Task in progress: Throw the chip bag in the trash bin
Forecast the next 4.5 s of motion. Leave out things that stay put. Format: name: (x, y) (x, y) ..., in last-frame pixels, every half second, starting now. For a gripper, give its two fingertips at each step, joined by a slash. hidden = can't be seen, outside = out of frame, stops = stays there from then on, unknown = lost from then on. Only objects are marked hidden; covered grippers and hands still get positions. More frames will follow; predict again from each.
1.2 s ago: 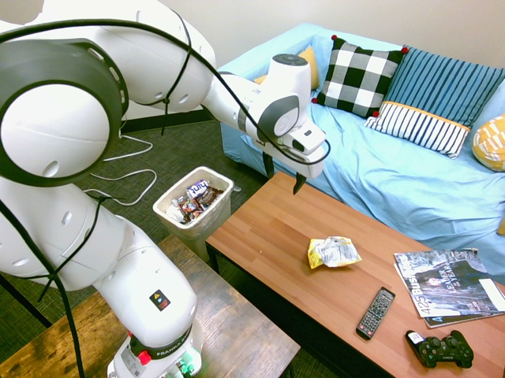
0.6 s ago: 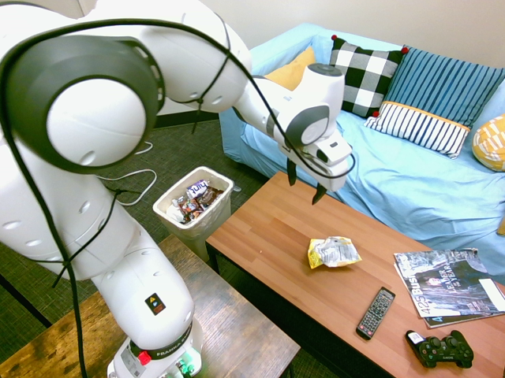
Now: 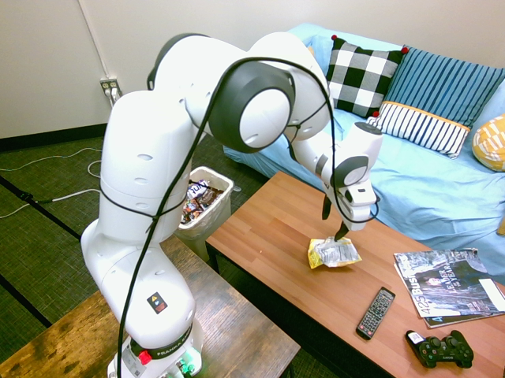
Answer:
yellow and silver chip bag: (334, 252) (334, 252) (334, 253) (328, 250) (303, 219) (278, 188) (234, 164) (200, 170) (192, 183) (191, 189)
gripper: (337, 237)/(326, 217) (341, 254)/(331, 236) (341, 257)/(333, 239) (340, 255)/(333, 240) (336, 249)/(334, 243) (312, 199)/(312, 199) (235, 151)/(235, 151) (194, 159)/(194, 159) (192, 173)/(192, 173) (192, 180)/(191, 179)

